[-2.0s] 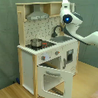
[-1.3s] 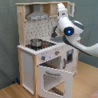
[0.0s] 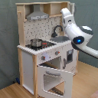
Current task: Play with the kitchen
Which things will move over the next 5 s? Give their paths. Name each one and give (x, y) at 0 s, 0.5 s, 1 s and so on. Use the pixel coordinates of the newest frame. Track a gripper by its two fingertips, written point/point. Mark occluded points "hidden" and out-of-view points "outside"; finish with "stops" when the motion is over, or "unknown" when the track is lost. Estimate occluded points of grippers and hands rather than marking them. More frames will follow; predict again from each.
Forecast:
gripper: (62, 11)/(63, 20) (69, 11)/(69, 20) (74, 11)/(74, 21) (81, 10)/(79, 20) (87, 7)/(85, 16) (95, 6)/(91, 15) outside/(94, 16) (96, 6)/(93, 15) (94, 6)/(91, 14) (91, 9)/(91, 9) (84, 10)/(84, 10)

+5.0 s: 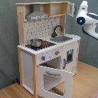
white toy microwave door: (71, 9) (70, 9) (68, 9) (65, 10) (63, 9) (62, 9) (61, 9) (60, 9) stops
gripper: (84, 10)/(84, 10) (79, 10)/(79, 10) (74, 10)/(74, 10) (68, 10)/(68, 10) (64, 9)/(64, 9) (61, 8)/(61, 8) (58, 9)/(58, 9) (56, 9)/(56, 9) (53, 12)/(53, 12) (52, 10)/(53, 15) (53, 9)/(54, 17)

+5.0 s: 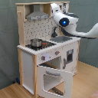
gripper: (53, 9)/(54, 17) (55, 11)/(56, 20) (56, 17)/(58, 26) (56, 22)/(59, 31) (54, 23)/(57, 31) (51, 24)/(53, 32) (48, 26)/(51, 34) (46, 26)/(50, 34) (44, 26)/(49, 33) (44, 26)/(49, 33) (44, 28)/(50, 34)

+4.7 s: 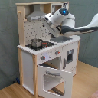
gripper: (44, 26)/(49, 33) (44, 28)/(50, 34) (44, 31)/(51, 36) (45, 33)/(52, 38) (45, 34)/(52, 38) (45, 36)/(52, 39) (44, 37)/(52, 40) (42, 38)/(50, 40) (41, 38)/(49, 41) (40, 38)/(47, 41) (39, 39)/(47, 41)

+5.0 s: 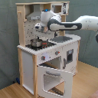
small steel pot: (36, 43) (36, 43) (37, 43) (38, 42) (39, 42) (42, 40) (47, 38) (51, 37) (53, 37) (56, 37) (58, 38)
gripper: (39, 39)/(47, 41) (39, 39)/(47, 41) (38, 43)/(46, 44) (41, 43)/(44, 44) (44, 42)/(44, 42) (48, 40)/(48, 40) (53, 38)/(53, 38) (56, 36)/(56, 36) (59, 36)/(59, 36) (61, 36)/(61, 36) (63, 36)/(63, 36)

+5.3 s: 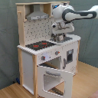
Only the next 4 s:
small steel pot: (59, 38) (61, 38) (63, 37) (64, 34) (64, 35) (64, 37) (61, 40) (59, 41) (59, 41)
gripper: (65, 37)/(65, 37) (66, 37)/(66, 37) (68, 36)/(68, 36) (69, 34)/(69, 34) (68, 35)/(68, 35) (68, 38)/(68, 38) (65, 40)/(65, 40) (63, 41)/(63, 41) (62, 42)/(62, 42)

